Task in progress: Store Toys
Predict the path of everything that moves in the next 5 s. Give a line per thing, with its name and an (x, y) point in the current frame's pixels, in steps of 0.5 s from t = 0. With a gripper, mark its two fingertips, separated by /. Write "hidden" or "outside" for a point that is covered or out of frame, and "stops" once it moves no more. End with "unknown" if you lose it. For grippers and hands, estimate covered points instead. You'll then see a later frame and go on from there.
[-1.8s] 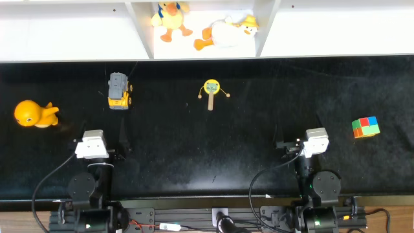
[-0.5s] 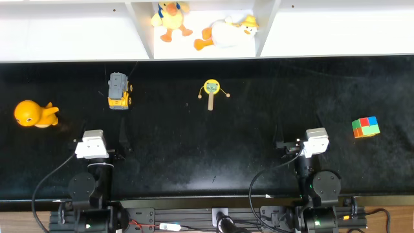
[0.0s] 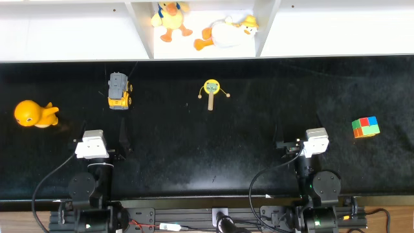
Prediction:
orange dinosaur toy: (36, 115) (36, 115) (36, 115) (36, 115) (36, 115) (36, 115) (33, 111) (28, 101) (22, 91) (34, 59) (37, 51)
robot's left gripper: (87, 121)/(122, 119) (87, 121)/(122, 119) (84, 130)/(118, 124) (42, 122)/(81, 113) outside/(38, 114) outside/(33, 111) (14, 119)/(40, 112) (31, 111)/(36, 110) (15, 92)/(19, 91) (24, 59)/(27, 58) (28, 49)/(31, 48)

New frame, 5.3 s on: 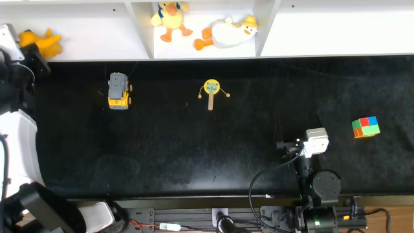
yellow and grey toy truck: (120, 91) (120, 91) (120, 91) (120, 91) (120, 91) (120, 91) (120, 91) (120, 90) (120, 89) (119, 96) (112, 77)
robot's left gripper: (31, 47)/(34, 46) (34, 50)/(37, 49) (40, 41)/(45, 40) (29, 43)/(54, 35) (30, 50)/(61, 39) (49, 91)/(81, 80) (103, 108)/(133, 104) (103, 97)/(132, 95) (114, 95)/(124, 95) (109, 104)/(122, 104) (100, 84)/(116, 84)

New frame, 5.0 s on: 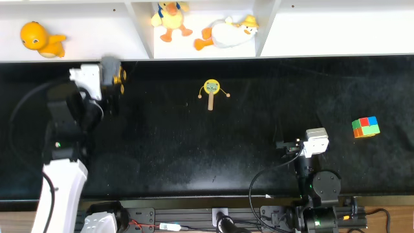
yellow and grey toy truck: (112, 77) (113, 50) (114, 39) stops
robot's left gripper: (100, 84)/(116, 84) (102, 55)/(117, 55) (96, 47)/(126, 47) (87, 101)/(122, 100) (97, 119)/(131, 121) stops
robot's right gripper: (280, 118)/(316, 114) (280, 118)/(316, 114) (279, 118)/(316, 114) (280, 118)/(316, 114) (279, 118)/(316, 114) (280, 118)/(316, 114) (280, 118)/(316, 114) (280, 128)/(314, 120) (226, 122)/(258, 118) (204, 105)/(234, 106) (209, 103)/(225, 105)

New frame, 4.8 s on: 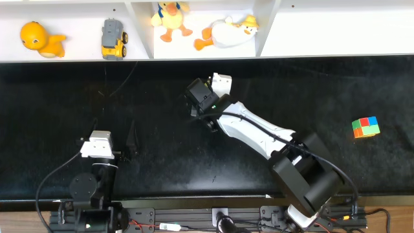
yellow rattle drum: (212, 92) hidden (287, 101) (321, 80) (298, 43) (283, 28) stops
robot's right gripper: (204, 104)/(231, 108) (217, 103)/(218, 103) (278, 118)/(281, 119) (314, 98)/(317, 99) (296, 59)/(299, 59) (281, 42)/(287, 41) (273, 58)/(304, 54) (282, 120)/(315, 125) (279, 130)/(310, 137) (300, 119)/(327, 133) (331, 122)/(363, 135)

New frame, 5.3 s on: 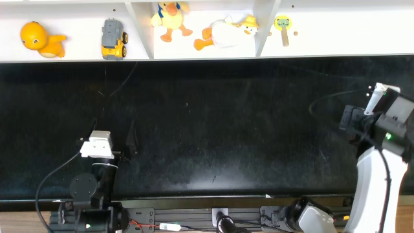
multicoloured puzzle cube: hidden hidden hidden hidden hidden hidden (369, 65) (367, 44) (361, 36) stops
robot's right gripper: (354, 118)/(391, 125) (356, 134)/(389, 135) (354, 127)/(387, 125) (347, 129)/(379, 127) (355, 129)/(373, 128) (349, 113)/(366, 113) (363, 63)/(382, 63) (364, 44)/(383, 45) (345, 36)/(380, 37) (332, 82)/(368, 87) (287, 121)/(321, 123)

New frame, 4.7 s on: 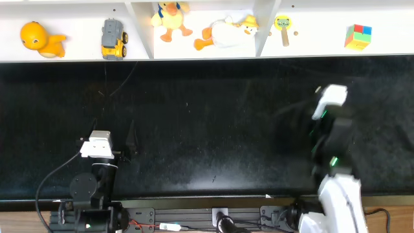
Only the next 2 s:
robot's right gripper: (300, 108)/(333, 111) (280, 130)/(313, 129) (292, 120)/(329, 119) (292, 117)/(329, 115) (292, 117)/(329, 114)

